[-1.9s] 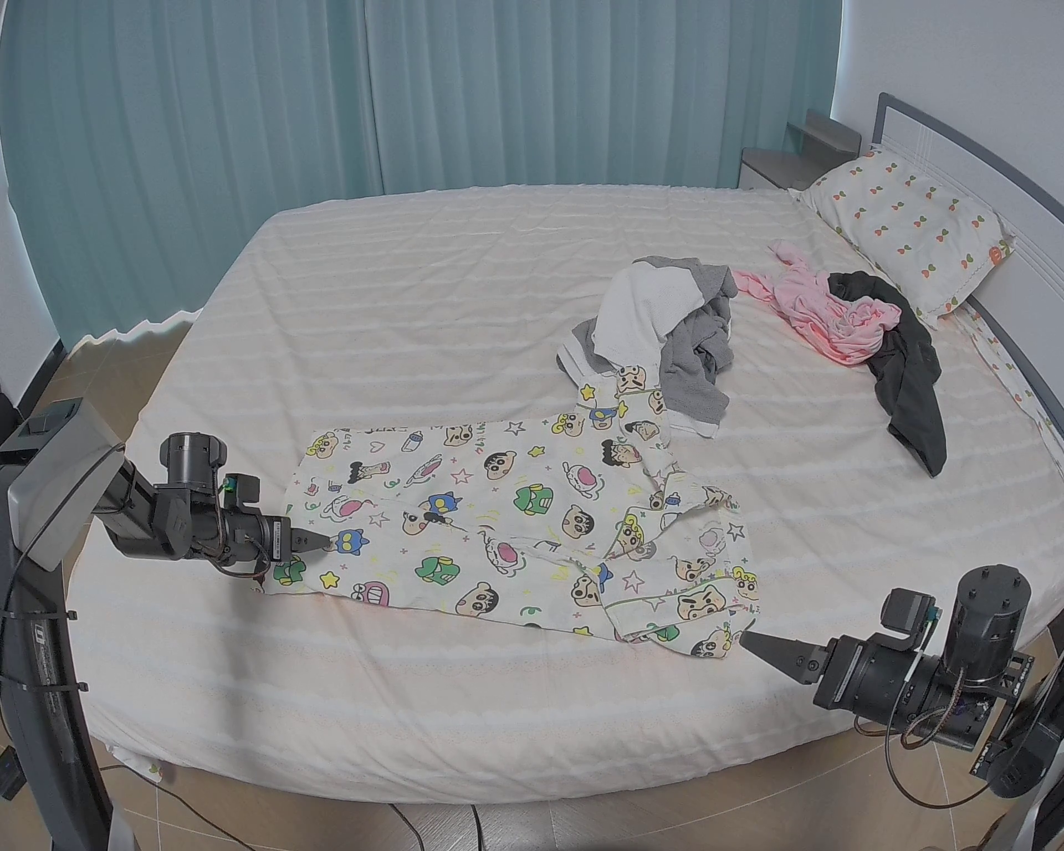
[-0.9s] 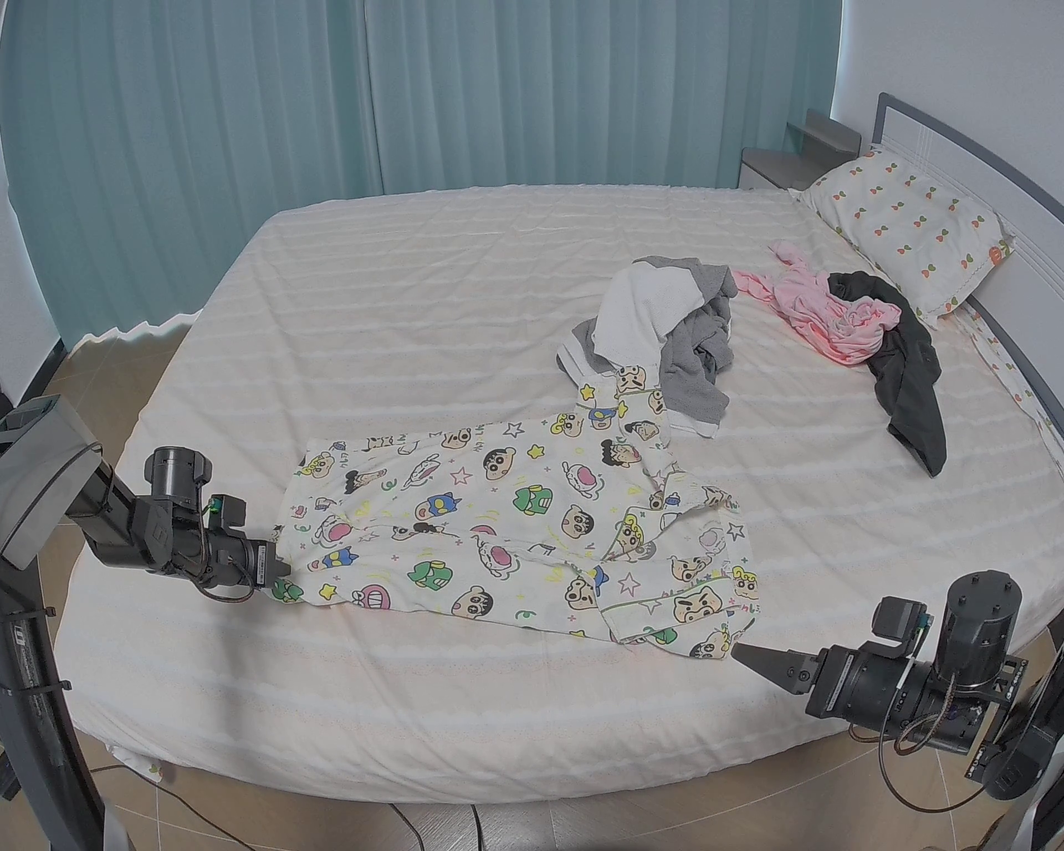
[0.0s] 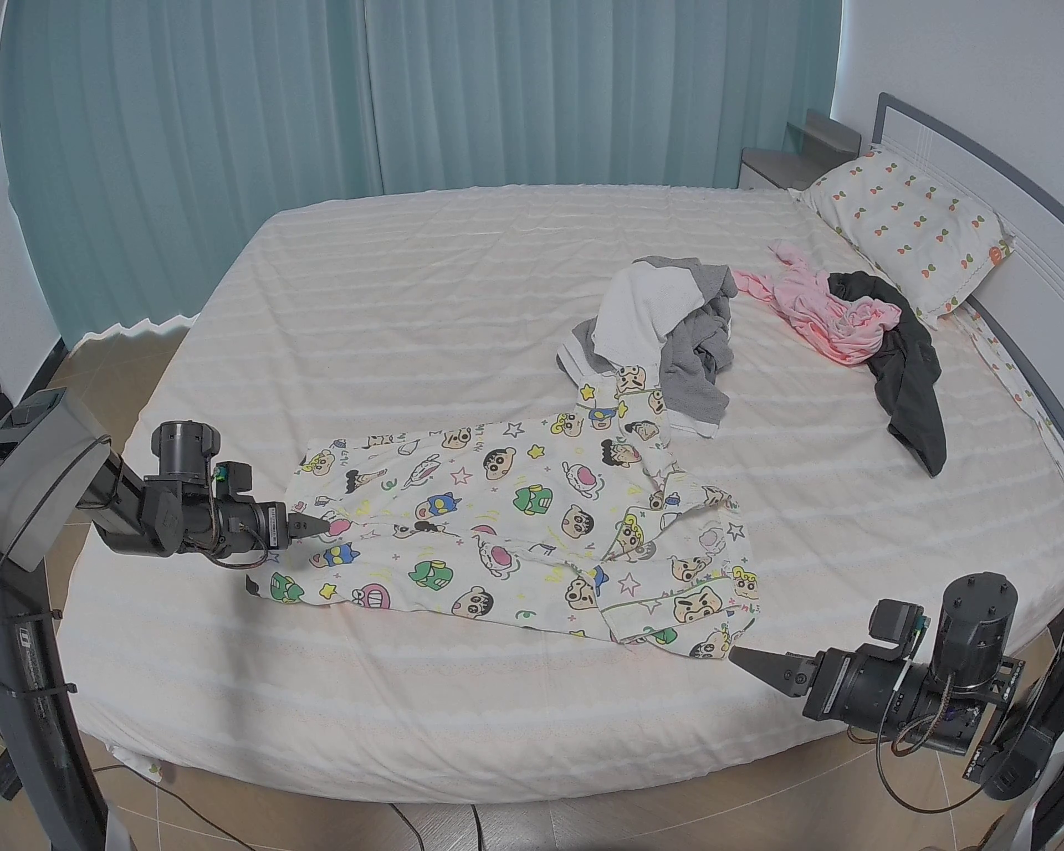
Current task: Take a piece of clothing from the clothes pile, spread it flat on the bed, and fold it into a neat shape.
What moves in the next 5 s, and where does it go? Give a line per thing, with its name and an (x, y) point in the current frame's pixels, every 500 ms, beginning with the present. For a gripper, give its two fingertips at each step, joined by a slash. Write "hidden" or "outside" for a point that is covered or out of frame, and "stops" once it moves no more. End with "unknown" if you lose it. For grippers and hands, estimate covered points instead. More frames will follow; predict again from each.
cartoon print shirt: (524, 524) (524, 524) (521, 525) (519, 526) (516, 527) (514, 529) (514, 529) (514, 568) (515, 602) stops
robot's left gripper: (272, 529)/(325, 527) (292, 542)/(294, 542) (278, 558)/(281, 558) (267, 572)/(270, 573) (265, 573)/(270, 573) (231, 568)/(282, 547) (211, 637)/(239, 593) (215, 649)/(235, 605) (221, 661)/(241, 619) stops
robot's right gripper: (735, 652)/(787, 659) (733, 654)/(785, 660) (732, 655)/(784, 661) (732, 655)/(784, 661) (731, 657)/(783, 663) (728, 622)/(771, 651) (727, 612)/(772, 644) (679, 649)/(729, 676) (667, 677)/(717, 711) (660, 680)/(711, 714) (682, 693)/(684, 694)

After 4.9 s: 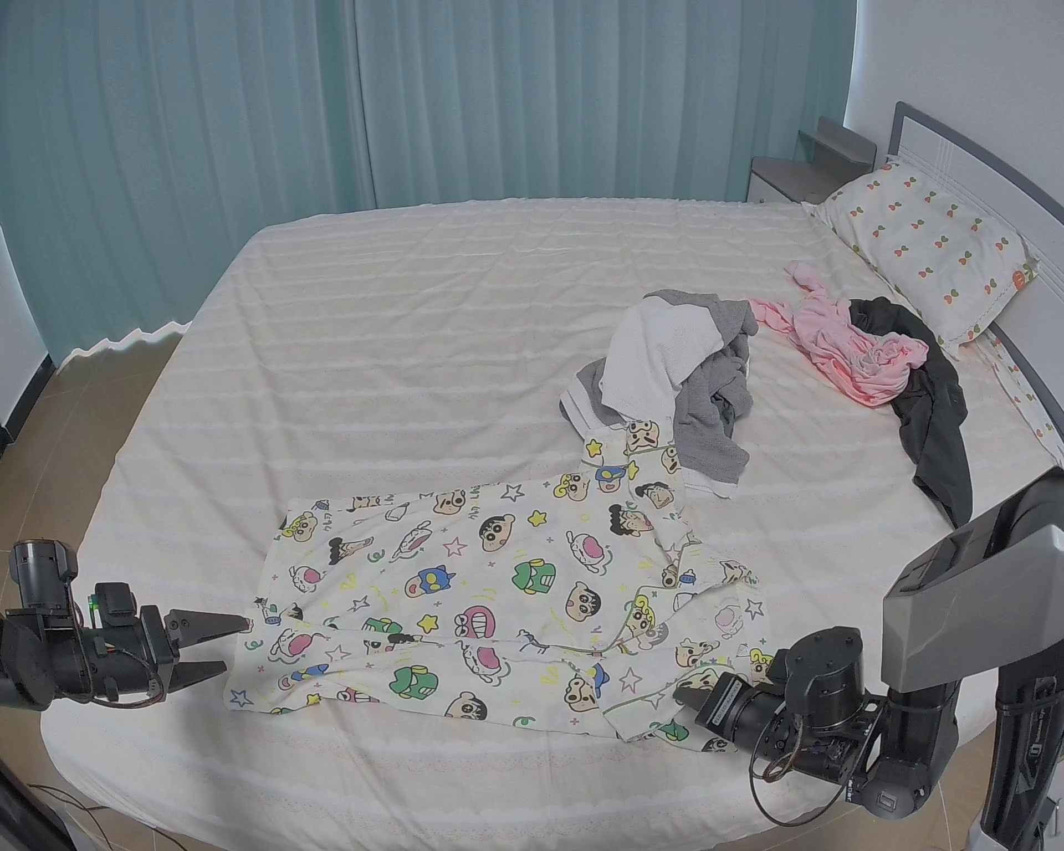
robot's left gripper: (223, 665)/(243, 624) (224, 668)/(244, 628) (224, 668)/(244, 628) (220, 661)/(242, 625) (212, 622)/(239, 589) (247, 588)/(283, 581) (240, 598)/(284, 602) (260, 616)/(292, 619) (262, 605)/(264, 605) (247, 572)/(249, 572) (248, 573)/(263, 571)
robot's right gripper: (678, 691)/(687, 697) (690, 651)/(692, 652) (683, 585)/(685, 587) (698, 531)/(700, 533) (708, 548)/(711, 550) (702, 564)/(705, 566) (697, 564)/(700, 566) (697, 565)/(701, 567) (697, 564)/(700, 566) (695, 547)/(698, 549) (695, 547)/(697, 549)

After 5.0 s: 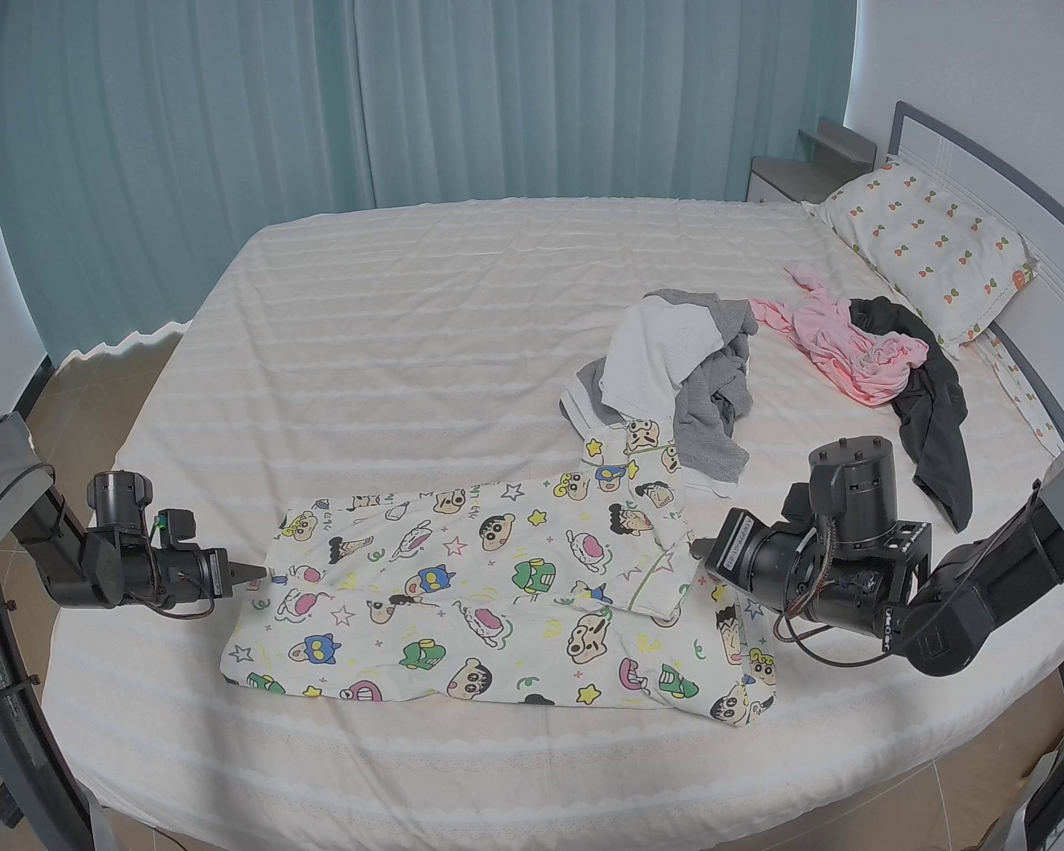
robot's left gripper: (248, 573)/(263, 571) (211, 575)/(256, 562) (191, 620)/(231, 609) (207, 670)/(243, 658) (210, 683)/(244, 669) (213, 689)/(246, 675) (218, 693)/(250, 680) stops
robot's right gripper: (695, 547)/(697, 549) (689, 567)/(692, 568) (695, 662)/(698, 663) (676, 735)/(680, 735) (627, 710)/(710, 719) (545, 664)/(637, 672) (489, 670)/(579, 678) (474, 682)/(562, 688) (460, 695)/(548, 698) (477, 645)/(566, 646) (474, 615)/(561, 618)

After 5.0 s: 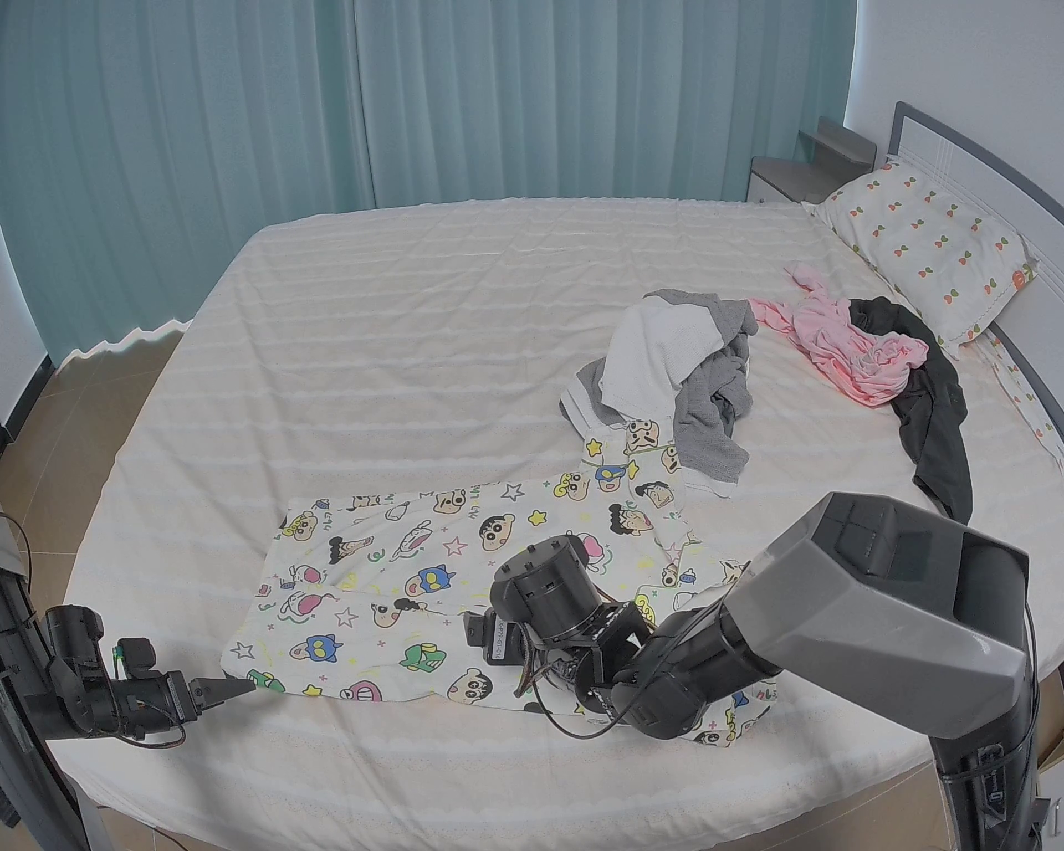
robot's right gripper: (474, 615)/(561, 618) (466, 606)/(554, 619) (526, 620)/(610, 635) (680, 614)/(740, 626) (681, 637)/(731, 645) (693, 644)/(705, 646) (693, 631)/(696, 631) (693, 593)/(696, 594) (709, 549)/(712, 549) (708, 587)/(711, 588) (695, 563)/(750, 580)

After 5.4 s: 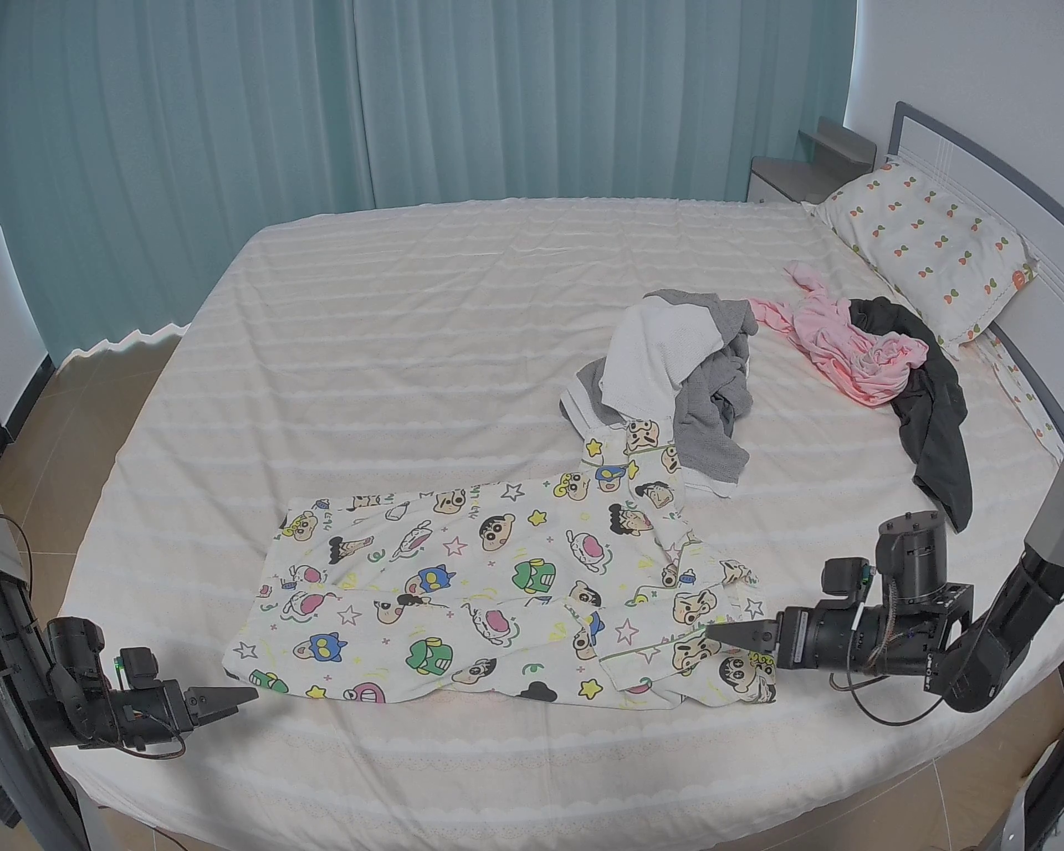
robot's right gripper: (709, 628)/(763, 633) (746, 667)/(789, 649) (731, 674)/(759, 659) (753, 679)/(755, 678) (763, 687)/(765, 686) (748, 704)/(787, 686) (760, 672)/(805, 651) (668, 610)/(722, 652) (641, 656)/(701, 696) (642, 652)/(703, 691) (651, 665)/(681, 683)

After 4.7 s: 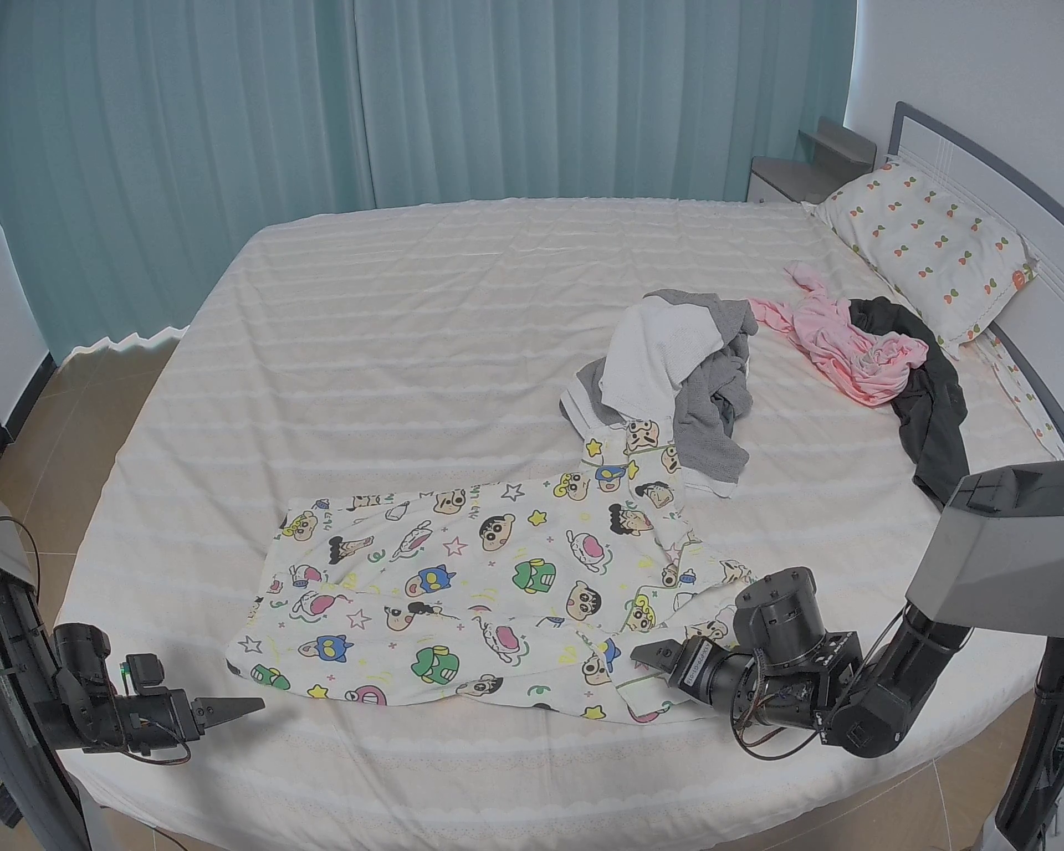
cartoon print shirt: (522, 598) (522, 598) (522, 599) (522, 600) (522, 600) (522, 602) (524, 650) stops
robot's left gripper: (240, 713)/(261, 703) (240, 713)/(261, 703) (240, 713)/(261, 704) (240, 714)/(262, 704) (239, 714)/(262, 704) (237, 706)/(257, 688) (212, 676)/(235, 666) (207, 652)/(243, 659) (254, 626)/(295, 630) (250, 618)/(293, 630) (248, 646)/(291, 659)
robot's right gripper: (637, 654)/(698, 692) (664, 677)/(667, 679) (669, 686)/(672, 687) (669, 708)/(672, 709) (640, 703)/(715, 732) (716, 635)/(778, 671) (756, 629)/(814, 658) (755, 634)/(813, 662) (754, 645)/(813, 669) (751, 654)/(811, 676) (751, 655)/(811, 677)

